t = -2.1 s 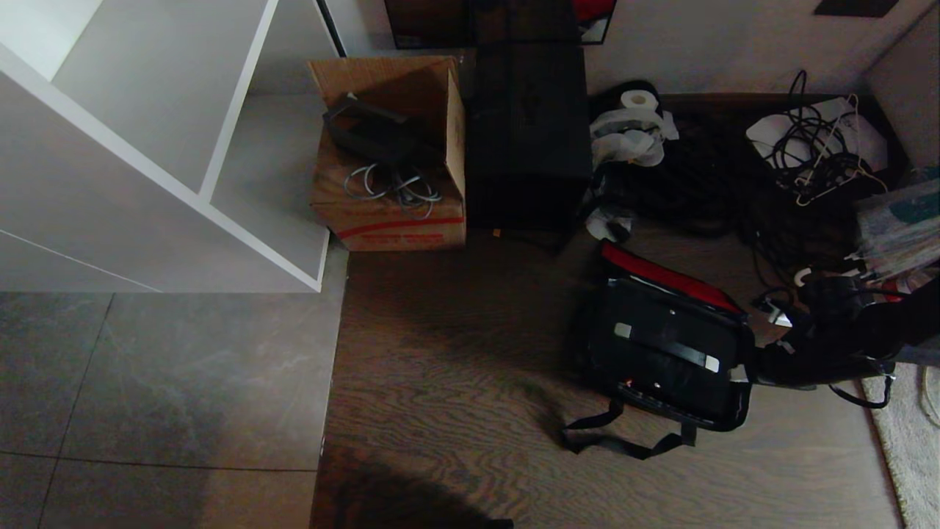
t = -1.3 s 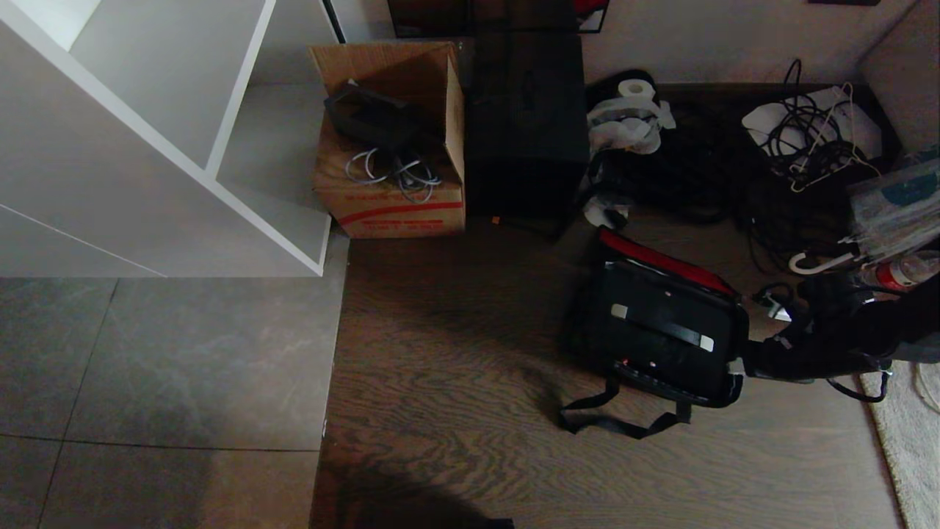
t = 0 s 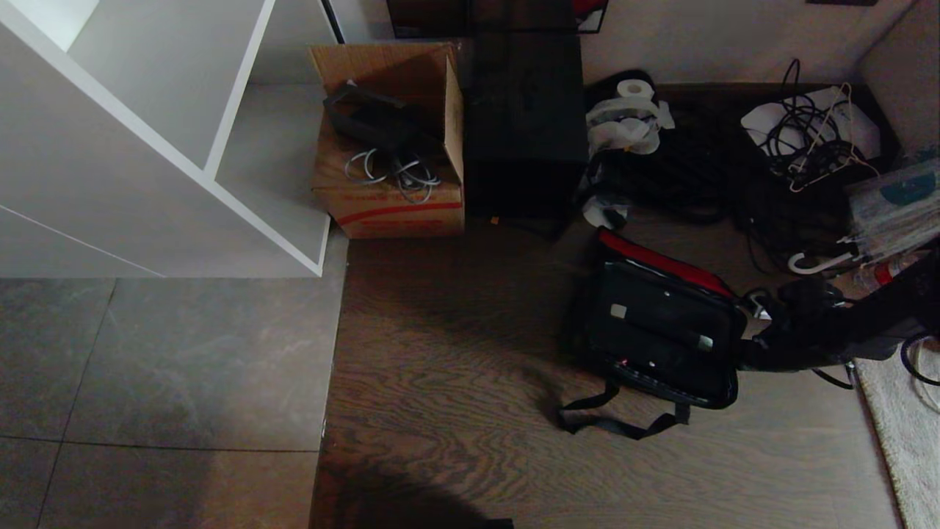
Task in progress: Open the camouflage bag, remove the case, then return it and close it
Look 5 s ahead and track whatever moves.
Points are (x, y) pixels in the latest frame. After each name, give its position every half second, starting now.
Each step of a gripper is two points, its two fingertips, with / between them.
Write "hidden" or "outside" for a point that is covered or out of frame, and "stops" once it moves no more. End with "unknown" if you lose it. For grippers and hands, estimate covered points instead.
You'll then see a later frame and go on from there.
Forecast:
dark bag with red lid and strap: (654, 320) (609, 315) (595, 314) (596, 314) (596, 314) (596, 314) (596, 314) (596, 314) (596, 314) (597, 313) (600, 306)
black case with handle: (658, 328) (610, 317) (597, 314) (598, 314) (598, 314) (598, 314) (598, 314) (598, 314) (598, 314) (599, 312) (604, 303)
robot's right gripper: (722, 363)/(723, 363) (671, 360)/(672, 360) (660, 358)/(661, 358) (659, 340)/(660, 340) (619, 340)/(632, 334) (603, 337)/(626, 308) (602, 326)/(638, 292) (592, 328)/(629, 291) (591, 318)/(625, 280) (596, 312)/(630, 273) (600, 299)/(635, 261)

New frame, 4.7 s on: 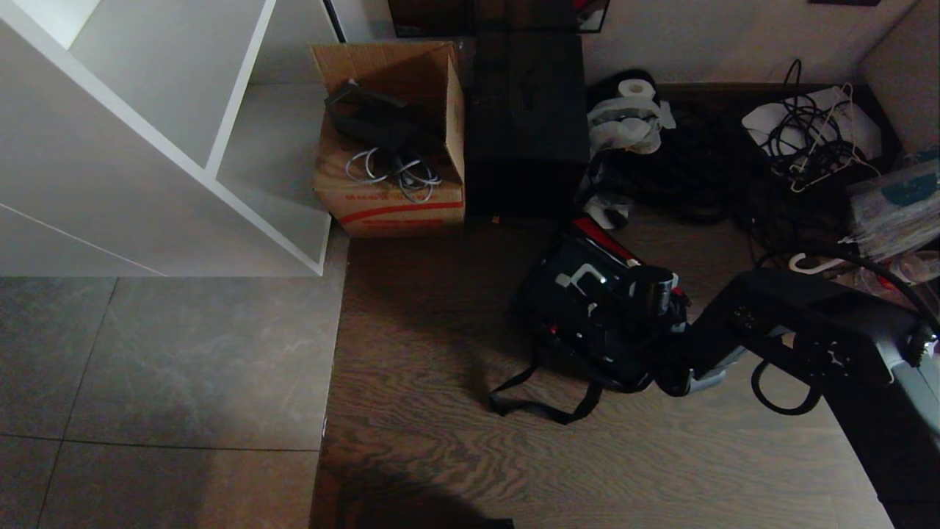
dark bag with red lid and strap: (599, 309) (601, 303) (602, 300) (604, 300) (613, 300) (618, 300) (619, 294) (622, 292) (625, 294) (628, 297) (622, 321)
black case with handle: (602, 307) (605, 300) (607, 297) (609, 298) (618, 300) (622, 301) (625, 294) (628, 291) (631, 295) (634, 298) (624, 323)
robot's right gripper: (600, 303)/(635, 265) (601, 291)/(637, 254) (609, 290)/(645, 253) (621, 300)/(639, 280) (629, 301)/(634, 296) (623, 310)/(644, 289) (629, 292)/(658, 264) (646, 277)/(681, 246) (647, 294)/(667, 277) (636, 315)/(640, 311) (629, 350)/(633, 345)

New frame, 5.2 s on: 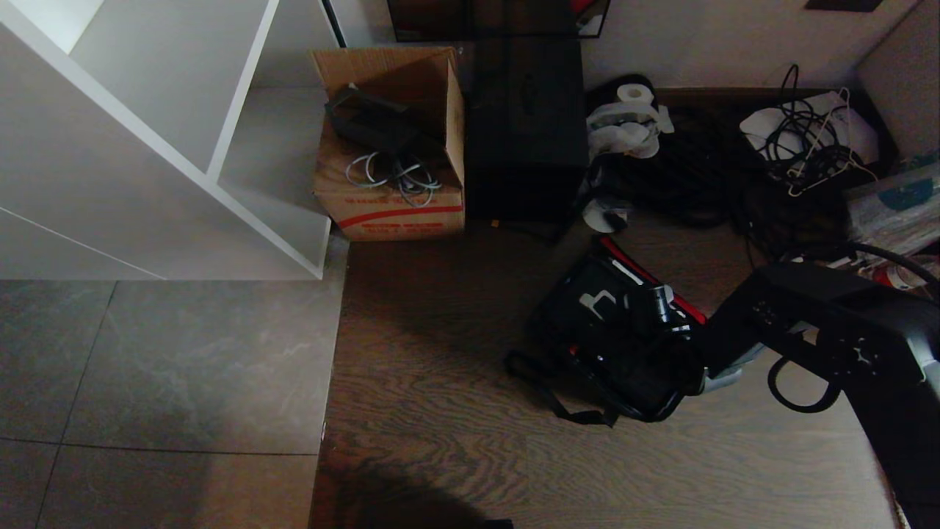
dark bag with red lid and strap: (618, 331) (618, 328) (626, 322) (630, 318) (628, 322) (626, 326) (613, 335) (603, 339) stops
black case with handle: (620, 332) (621, 327) (633, 317) (638, 311) (636, 316) (634, 322) (618, 333) (610, 334) (618, 314) (663, 290) (712, 294)
robot's right gripper: (627, 344)/(635, 335) (633, 331)/(656, 308) (655, 327)/(686, 298) (651, 314)/(684, 285) (652, 313)/(668, 298) (653, 321)/(656, 317) (633, 318)/(638, 313) (626, 311)/(632, 305) (634, 282)/(642, 275) (680, 257)/(690, 251) (764, 253)/(776, 247)

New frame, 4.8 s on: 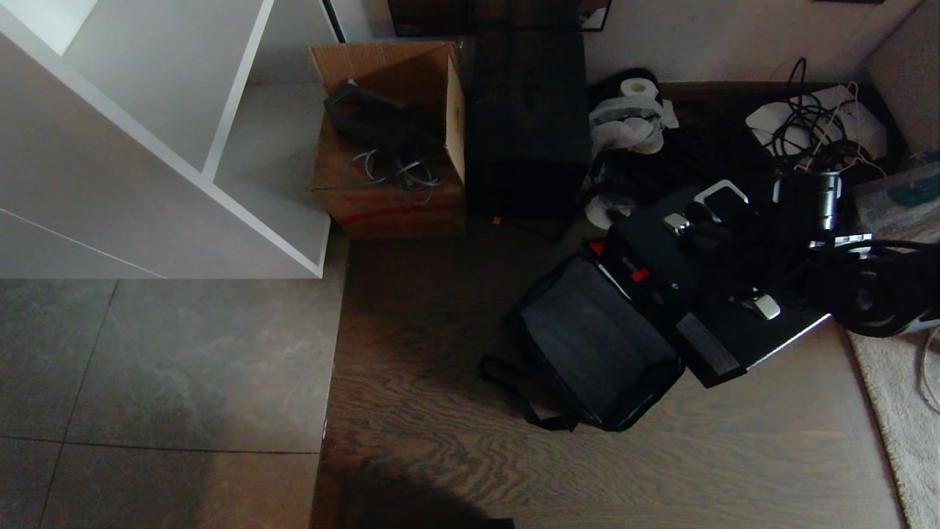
black case with handle: (709, 281) (715, 315) (718, 326) stops
robot's right gripper: (734, 246)/(745, 240) (790, 251)/(792, 250) (790, 278)/(791, 278) (777, 329)/(779, 328) (820, 365)/(822, 365) (892, 425)/(894, 425) (922, 486)/(925, 485) outside outside outside outside

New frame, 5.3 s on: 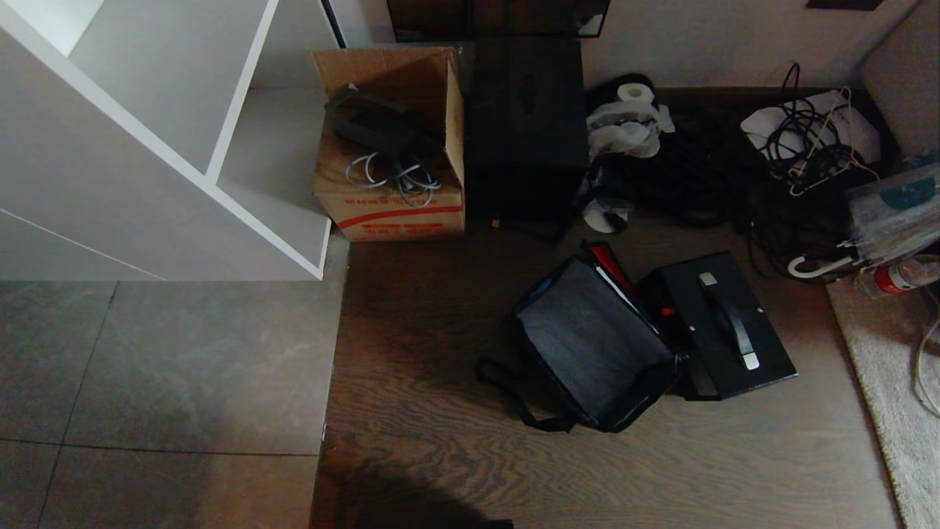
robot's right gripper: outside outside outside (933, 442)/(935, 442) (732, 338)/(734, 339) (677, 309)/(701, 310) (689, 303)/(735, 293) (702, 302)/(756, 282) (716, 305)/(772, 281) (721, 317)/(774, 291) (778, 303)/(831, 270)

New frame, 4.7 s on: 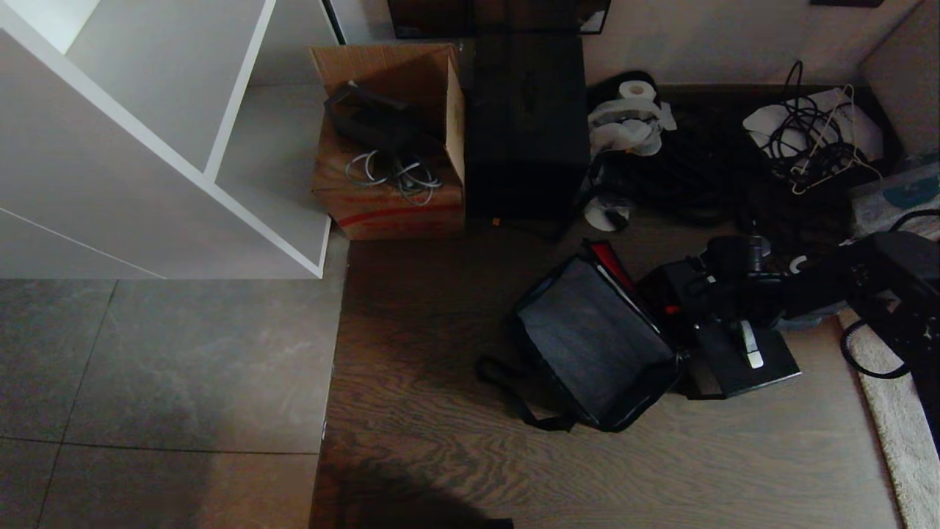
black case with handle: (721, 325) (740, 319) (739, 320) (737, 321) (740, 313) (758, 289) (734, 273) (697, 275) (658, 298) (636, 314) (627, 320)
robot's right gripper: (741, 312)/(794, 283) (795, 302)/(848, 269) (794, 319)/(843, 286) (789, 309)/(815, 293) (791, 288)/(797, 285) (822, 247)/(829, 243) (789, 234)/(797, 230) (748, 230)/(756, 225) (698, 258)/(705, 254) (673, 279)/(680, 275) (667, 282)/(673, 278)

